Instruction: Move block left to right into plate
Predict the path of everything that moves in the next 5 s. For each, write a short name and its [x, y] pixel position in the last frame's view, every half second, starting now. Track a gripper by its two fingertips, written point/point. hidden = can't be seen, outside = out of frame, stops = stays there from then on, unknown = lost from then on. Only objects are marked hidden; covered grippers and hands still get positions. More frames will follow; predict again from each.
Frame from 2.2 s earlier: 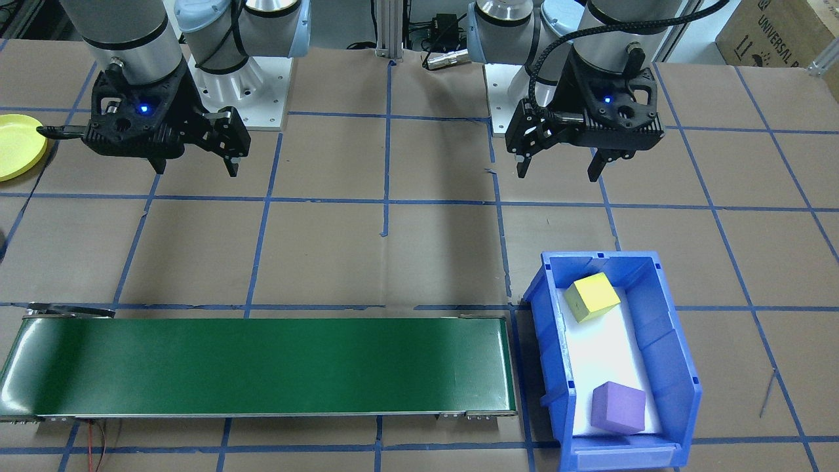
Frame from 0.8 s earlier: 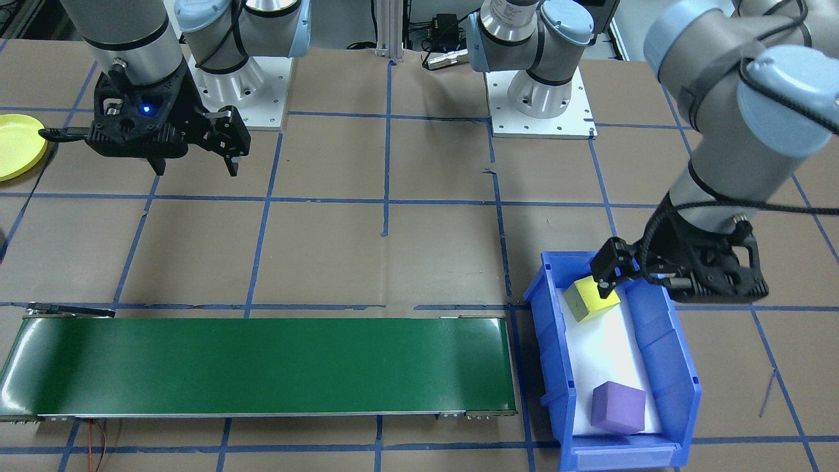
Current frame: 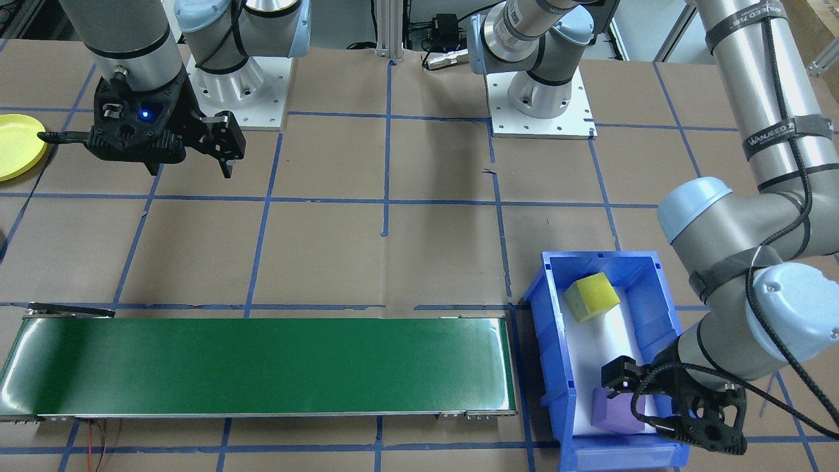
purple block: [617, 406] [617, 406] [615, 402] [606, 389] [598, 377] [564, 370] [511, 367] [459, 364] [440, 362] [418, 362] [396, 362]
left gripper: [153, 174]/[228, 177] [153, 175]/[228, 178] [154, 176]/[228, 179] [155, 178]/[229, 180] [157, 179]/[229, 182] [157, 180]/[229, 183] [156, 180]/[228, 183] [154, 181]/[226, 184] [146, 185]/[216, 189] [157, 239]/[227, 241] [169, 296]/[239, 296]
right gripper: [610, 397]/[671, 417] [599, 401]/[654, 420] [590, 399]/[640, 417] [581, 386]/[634, 402] [572, 373]/[627, 387] [538, 367]/[594, 378] [485, 365]/[539, 375] [436, 363]/[489, 370] [455, 336]/[520, 345] [500, 328]/[564, 335] [546, 321]/[608, 326]

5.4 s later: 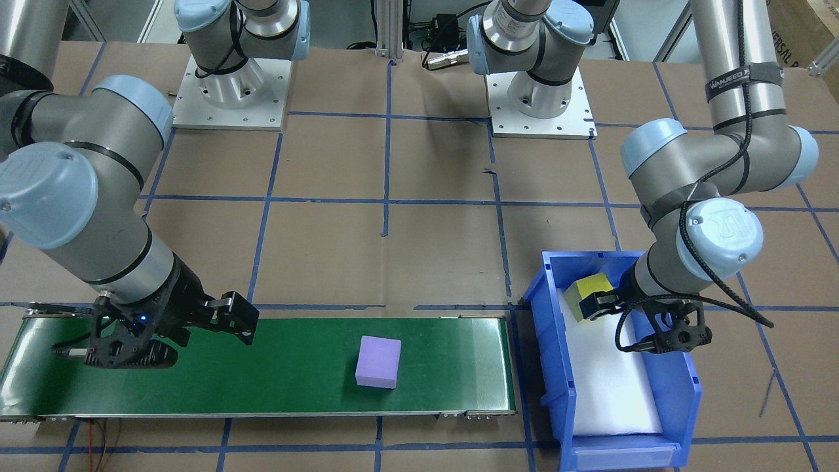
purple block: [378, 362] [356, 362] [335, 362] [315, 363] [294, 363] [270, 363] [233, 362] [179, 358] [125, 355] hidden hidden
yellow block: [591, 296] [591, 296] [601, 305] [612, 315] [612, 325] [533, 334] [484, 342] [472, 348] [460, 355] [442, 356] [422, 355]
left gripper: [180, 344]/[249, 342] [194, 364]/[260, 366] [200, 367]/[265, 371] [205, 368]/[269, 373] [210, 370]/[273, 375] [213, 369]/[274, 376] [192, 366]/[252, 374] [141, 359]/[201, 367] [89, 352]/[151, 361] outside outside
right gripper: [585, 315]/[645, 319] [572, 312]/[624, 311] [579, 317]/[630, 317] [589, 322]/[640, 323] [589, 327]/[640, 330] [506, 331]/[561, 337] [457, 333]/[515, 342] [450, 334]/[511, 343] [443, 335]/[507, 344] [458, 289]/[526, 298] [485, 219]/[555, 227]

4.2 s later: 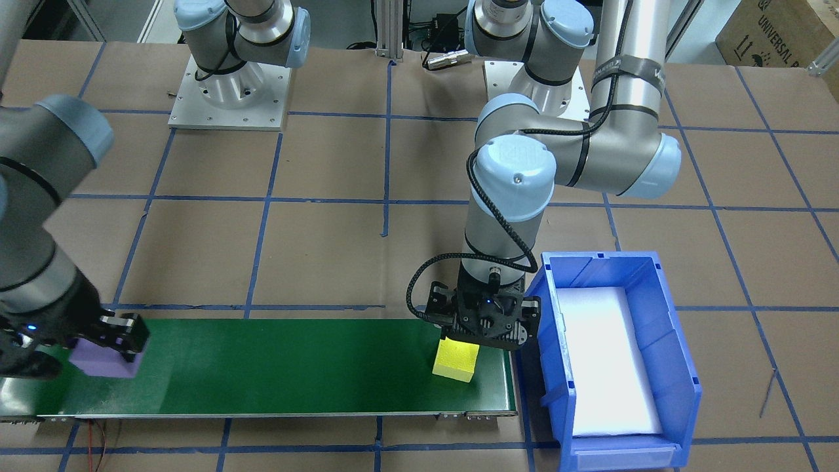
yellow block: [456, 357] [436, 355] [415, 354] [394, 354] [373, 354] [351, 354] [329, 355] [307, 355] [285, 355] [264, 355] [242, 355]
left gripper: [72, 350]/[134, 359] outside outside outside outside outside outside [93, 334]/[153, 345] [99, 338]/[159, 350] [112, 344]/[171, 360] [125, 351]/[183, 371]
right gripper: [440, 336]/[506, 345] [467, 265]/[536, 274] [494, 195]/[565, 203] [499, 177]/[571, 185] [498, 175]/[571, 182] stops

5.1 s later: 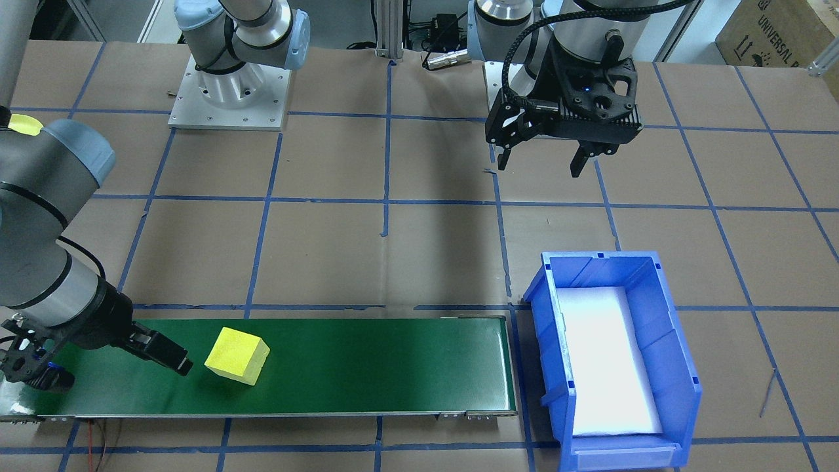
yellow block: [236, 355] [217, 355] [198, 356] [179, 356] [168, 357] hidden hidden hidden hidden hidden [7, 151]

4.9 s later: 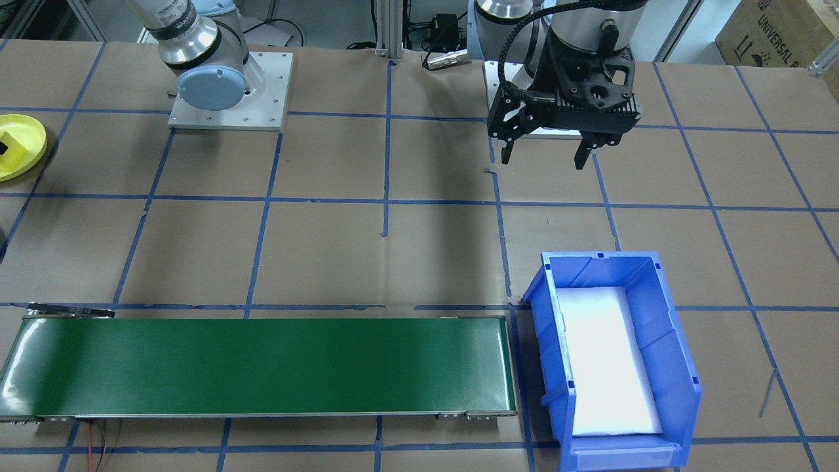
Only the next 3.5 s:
left gripper: outside outside [0, 199]/[25, 220] [30, 191]/[68, 211] [89, 176]/[155, 193] [128, 168]/[199, 184] [161, 164]/[233, 176] [182, 163]/[254, 168]

